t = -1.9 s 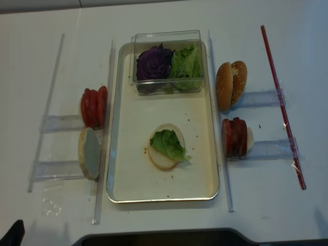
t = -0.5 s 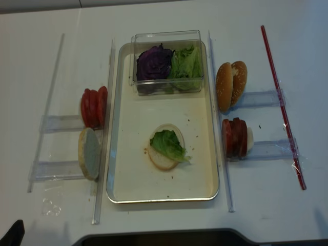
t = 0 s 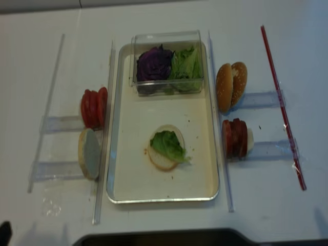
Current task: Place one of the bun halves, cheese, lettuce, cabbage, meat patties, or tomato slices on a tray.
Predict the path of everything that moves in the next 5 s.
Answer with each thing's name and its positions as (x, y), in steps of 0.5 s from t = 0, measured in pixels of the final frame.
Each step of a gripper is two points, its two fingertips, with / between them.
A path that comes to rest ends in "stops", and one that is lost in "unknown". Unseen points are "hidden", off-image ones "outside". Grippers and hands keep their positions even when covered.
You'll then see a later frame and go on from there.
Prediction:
black robot gripper: (0, 222)/(8, 222) outside (2, 164)/(17, 163) (18, 97)/(47, 98) (57, 84)/(82, 86) (85, 80)/(107, 84) (94, 86)/(114, 90) (96, 93)/(116, 98) (96, 98)/(115, 103) (95, 100)/(113, 106) (96, 100)/(111, 105)

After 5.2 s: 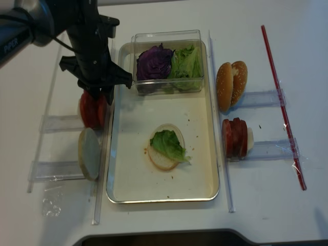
red tomato slice: (102, 106) (102, 106) (102, 107) (101, 107) (101, 107) (100, 103) (99, 94) (105, 87) (116, 100) (137, 110) (151, 99)
black robot gripper: (96, 100)/(111, 105) (97, 101)/(109, 105) (97, 103)/(107, 106) (98, 104)/(105, 106) (98, 103)/(104, 105) (96, 99)/(102, 100) (95, 90)/(101, 92) (101, 84)/(106, 85) (112, 98)/(117, 98) (132, 109)/(138, 105) (145, 100)/(151, 95)

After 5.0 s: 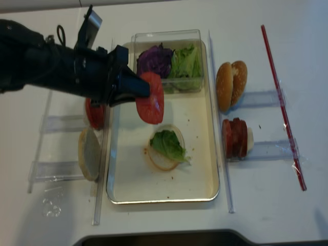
red tomato slice: (150, 98) (164, 117) (167, 131) (168, 140) stops
black robot gripper: (144, 98)/(150, 93) (157, 117)/(163, 111) (161, 130)/(167, 125) (162, 140)/(168, 135) (159, 143)/(167, 136) (157, 145)/(169, 133) (153, 144)/(170, 130) (149, 137)/(166, 128) (138, 126)/(157, 121) (119, 111)/(140, 111) (99, 98)/(120, 101)

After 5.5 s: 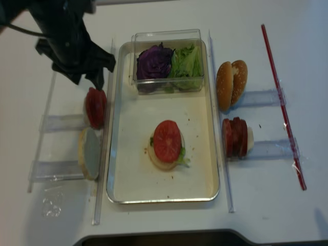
black robot gripper: (77, 85)/(100, 90) (47, 55)/(74, 63) (4, 70)/(31, 73) (3, 134)/(24, 136) (1, 198)/(18, 199) (0, 239)/(23, 241) (0, 226)/(28, 229) (0, 227)/(28, 229) (0, 225)/(26, 227) (0, 220)/(16, 221) (0, 219)/(16, 220)

